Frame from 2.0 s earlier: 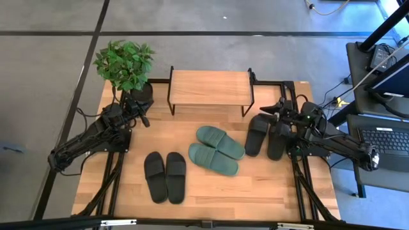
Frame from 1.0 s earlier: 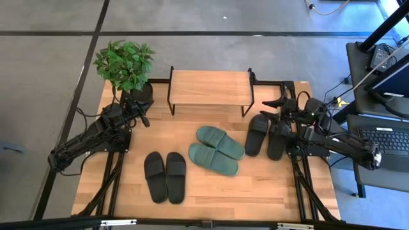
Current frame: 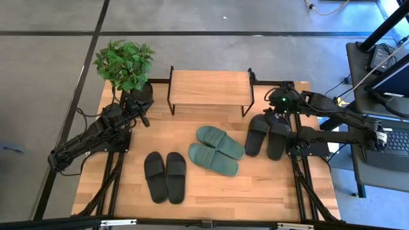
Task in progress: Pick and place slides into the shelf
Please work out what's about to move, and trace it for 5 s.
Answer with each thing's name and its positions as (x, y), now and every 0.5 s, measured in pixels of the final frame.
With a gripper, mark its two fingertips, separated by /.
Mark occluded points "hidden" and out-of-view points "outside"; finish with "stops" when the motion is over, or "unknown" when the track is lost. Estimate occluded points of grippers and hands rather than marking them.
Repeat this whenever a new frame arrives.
robot's right gripper: (263, 111)/(268, 105) (268, 124)/(271, 117) (271, 135)/(274, 130) (270, 137)/(273, 132) (270, 138)/(271, 133) (265, 138)/(268, 132) (264, 145)/(268, 133) (270, 139)/(274, 128) (277, 137)/(280, 127) (282, 135)/(285, 126) (282, 131)/(283, 129)

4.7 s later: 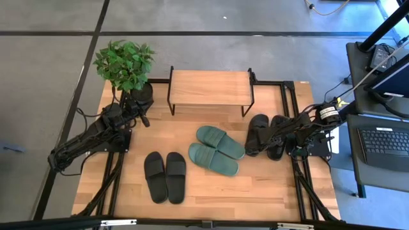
black slide sandal: (278, 137) (277, 136) (263, 135) (249, 135) (237, 129) (235, 104) (234, 84) (235, 85) (237, 87) stops
black slide sandal: (256, 135) (256, 135) (251, 138) (246, 140) (241, 142) stops
robot's right gripper: (282, 134)/(284, 128) (282, 130)/(282, 130) (279, 130)/(279, 130) (259, 139)/(259, 139) (240, 117)/(240, 117) (237, 77)/(237, 77) (239, 75)/(239, 75) (239, 73)/(239, 73) (242, 77)/(242, 77) stops

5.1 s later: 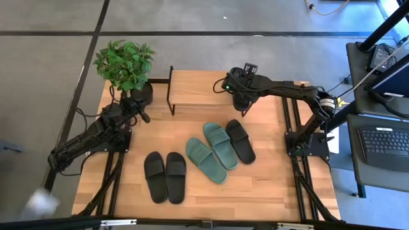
robot's right gripper: (243, 79)/(244, 77) (243, 80)/(244, 77) (243, 81)/(244, 76) (242, 83)/(244, 77) (243, 86)/(245, 80) (235, 115)/(235, 108) (241, 143)/(240, 136) (241, 142)/(240, 136) (240, 141)/(239, 136) (240, 139)/(238, 134) (238, 135)/(237, 130)

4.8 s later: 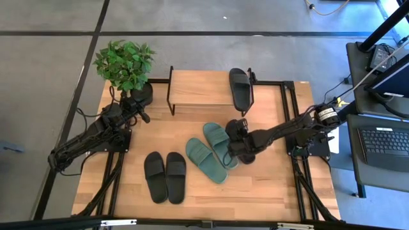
black slide sandal: (240, 141) (239, 139) (241, 141) (224, 118) (215, 101) (218, 95) (221, 88) stops
robot's right gripper: (239, 136)/(237, 131) (238, 133)/(238, 132) (239, 132)/(239, 132) (223, 121)/(223, 121) (221, 78)/(221, 78) (217, 79)/(217, 79) (222, 78)/(222, 78) stops

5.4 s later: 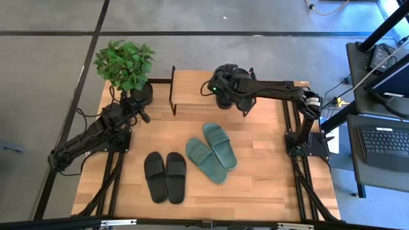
robot's right gripper: (225, 79)/(226, 77) (226, 79)/(227, 75) (226, 81)/(226, 76) (227, 83)/(228, 77) (227, 83)/(229, 75) (213, 93)/(214, 83) (207, 92)/(208, 83) (211, 83)/(213, 74) (215, 82)/(217, 73) (214, 82)/(217, 73) (208, 92)/(210, 82)

